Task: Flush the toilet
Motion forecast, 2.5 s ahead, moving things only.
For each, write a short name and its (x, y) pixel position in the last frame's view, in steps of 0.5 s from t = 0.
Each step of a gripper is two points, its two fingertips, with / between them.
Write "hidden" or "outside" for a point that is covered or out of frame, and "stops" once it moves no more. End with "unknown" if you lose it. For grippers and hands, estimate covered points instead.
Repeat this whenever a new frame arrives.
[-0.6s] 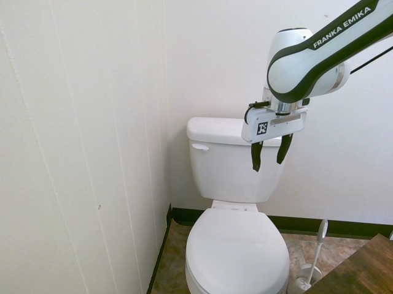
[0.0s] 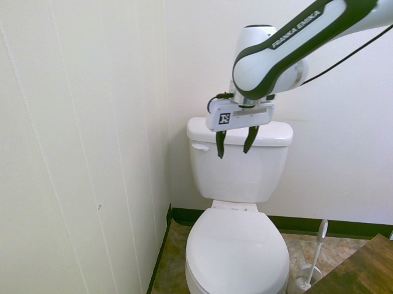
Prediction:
robot gripper with black fingers: (221, 158)/(245, 153) (190, 145)/(214, 143) (190, 140)/(209, 138) (193, 140)/(205, 139) (198, 143)/(202, 143) (200, 146)/(200, 146)

